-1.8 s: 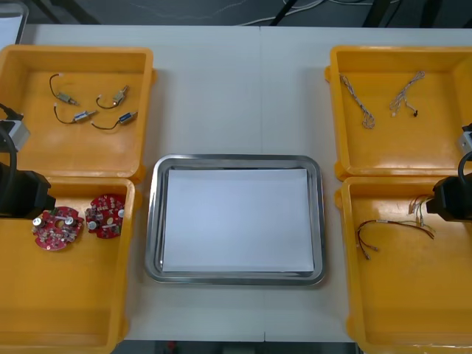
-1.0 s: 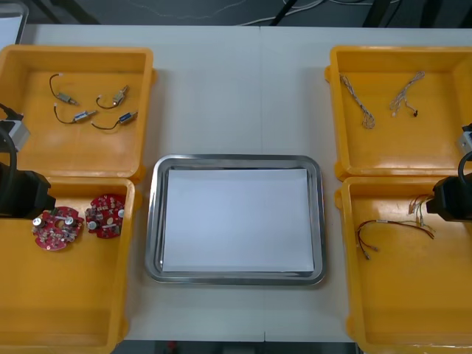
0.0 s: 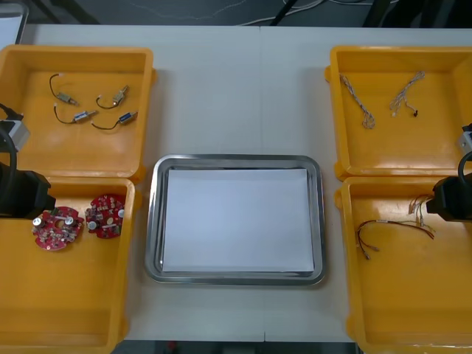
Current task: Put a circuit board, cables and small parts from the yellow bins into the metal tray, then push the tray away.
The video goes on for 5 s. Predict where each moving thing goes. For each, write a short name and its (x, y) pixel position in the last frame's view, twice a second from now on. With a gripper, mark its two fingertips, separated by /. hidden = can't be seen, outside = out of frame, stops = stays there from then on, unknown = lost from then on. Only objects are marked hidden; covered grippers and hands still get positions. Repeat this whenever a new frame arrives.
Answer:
robot's left gripper: (51, 205)/(21, 205) (51, 205)/(21, 205) (51, 205)/(21, 205) (51, 205)/(21, 205) (51, 205)/(21, 205) (52, 205)/(22, 205) (47, 214)/(17, 214) (49, 210)/(22, 205) (50, 210)/(25, 208) (47, 216)/(23, 217) (43, 221)/(18, 221)
robot's right gripper: (429, 210)/(457, 211) (429, 210)/(457, 211) (429, 210)/(457, 211) (429, 210)/(457, 211) (429, 210)/(457, 211) (429, 210)/(457, 211) (431, 217)/(459, 217) (438, 222)/(462, 214) (439, 224)/(460, 212) (443, 232)/(461, 219) (431, 237)/(449, 224)

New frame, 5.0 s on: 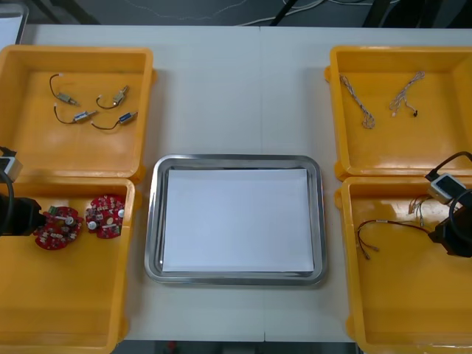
round red circuit board: (58, 228) (58, 228) (58, 228) (58, 229) (58, 229) (60, 234) (54, 253) (51, 265) (49, 274) (46, 279) (45, 280)
red, black and yellow cable harness: (389, 232) (389, 232) (390, 230) (396, 231) (402, 232) (414, 245) (420, 257) (422, 262) (423, 266) stops
robot's left gripper: (43, 221)/(18, 221) (46, 222)/(21, 222) (47, 221)/(26, 221) (49, 223)/(32, 223) (44, 223)/(37, 223) (48, 225)/(41, 225) (41, 246)/(33, 244) (35, 259)/(28, 258) (32, 270)/(25, 269) (34, 272)/(26, 271) (33, 272)/(18, 271)
robot's right gripper: (431, 237)/(449, 224) (421, 239)/(437, 226) (426, 233)/(427, 232) (424, 233)/(424, 233) (450, 239)/(451, 239) outside outside outside (462, 272)/outside (439, 250)/(459, 237) (435, 252)/(452, 237)

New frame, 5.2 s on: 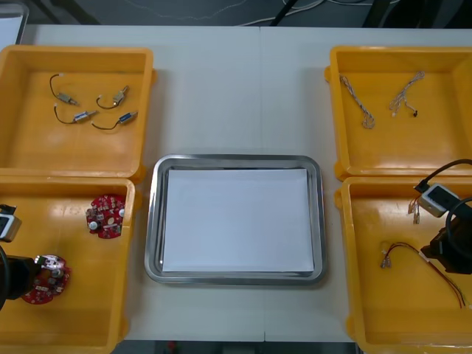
red, black and yellow cable harness: (423, 267) (423, 267) (423, 267) (423, 267) (423, 267) (427, 264) (432, 260) (445, 254) (455, 244) (452, 232) (432, 227)
robot's left gripper: (38, 268)/(16, 266) (44, 259)/(20, 257) (42, 249)/(17, 247) (45, 253)/(22, 249) (44, 254)/(21, 250) (41, 257)/(20, 253) (36, 256)/(23, 254) (27, 255)/(27, 255) (42, 260)/(27, 259) (37, 251)/(22, 250) (38, 264)/(18, 263)
robot's right gripper: (424, 252)/(440, 236) (421, 259)/(437, 243) (417, 262)/(433, 247) (414, 264)/(430, 250) (413, 264)/(428, 249) (418, 253)/(418, 253) (422, 258)/(423, 257) (452, 253)/(453, 252) outside (468, 223)/(468, 223) (435, 217)/(435, 217)

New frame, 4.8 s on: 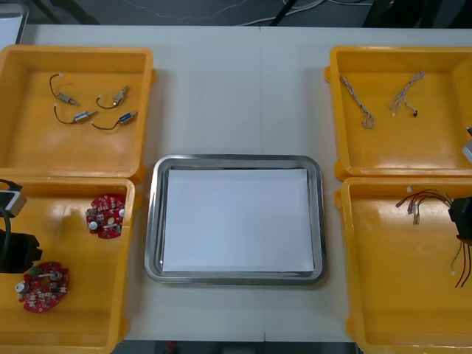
round red circuit board: (43, 287) (44, 287) (42, 288) (39, 289) (42, 269) (46, 250) (90, 231) (131, 232) (160, 232) (171, 234) (177, 239)
red, black and yellow cable harness: (445, 225) (412, 231) (409, 228) (406, 225) stops
robot's left gripper: (38, 256)/(19, 254) (37, 273)/(18, 273) (37, 274)/(25, 274) (32, 274)/(30, 274) (34, 252)/(31, 251) (40, 232)/(37, 231) (77, 214)/(74, 214) (136, 224)/(133, 225) (149, 217)/(146, 217) (160, 219)/(157, 219) (167, 227)/(164, 227)
robot's right gripper: (451, 216)/(451, 215) (419, 220)/(420, 220) (414, 217)/(414, 217) stops

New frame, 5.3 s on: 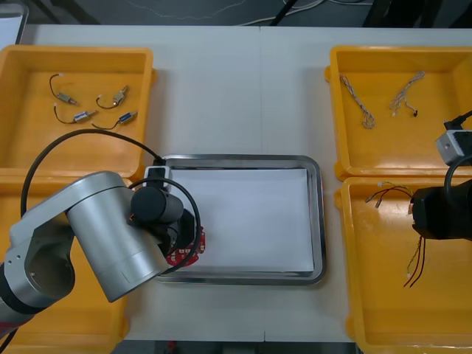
red, black and yellow cable harness: (406, 225) (406, 225) (406, 225) (406, 225) (406, 225) (405, 227) (387, 237) (365, 247) (339, 252) (317, 250) (289, 249)
robot's left gripper: (172, 228)/(169, 229) (177, 226)/(174, 226) (178, 228)/(176, 228) (192, 227)/(168, 228) (185, 226)/(160, 227) (174, 201)/(147, 205) (151, 171)/(124, 169) (109, 146)/(82, 146) (78, 132)/(50, 131) (60, 119)/(33, 121) (62, 113)/(37, 113)
robot's right gripper: (415, 215)/(416, 215) (415, 215)/(416, 215) (415, 215)/(416, 215) (415, 215)/(416, 215) (415, 215)/(416, 215) (416, 218)/(417, 218) (389, 222)/(389, 222) (365, 236)/(365, 236) (335, 242)/(335, 242) (306, 239)/(306, 238) (277, 241)/(278, 240)

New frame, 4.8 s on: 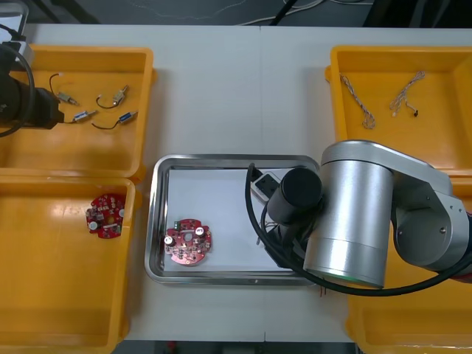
red, black and yellow cable harness: (298, 250) (276, 249) (272, 250) (268, 250) (267, 247) stops
robot's left gripper: (61, 118)/(35, 117) (65, 111)/(40, 110) (67, 114)/(43, 109) (61, 110)/(40, 99) (49, 110)/(28, 101) (75, 122)/(61, 107) (71, 117)/(56, 101) (81, 116)/(66, 101) (89, 120)/(75, 105) (89, 124)/(74, 109) (91, 125)/(79, 112)
robot's right gripper: (290, 239)/(290, 238) (269, 239)/(269, 238) (264, 240)/(264, 239) (258, 244)/(259, 243) (257, 253)/(261, 232) (259, 245)/(265, 223) (280, 223)/(289, 198) (313, 186)/(326, 163) (376, 186)/(394, 166) (418, 190)/(441, 174) (457, 172)/outside

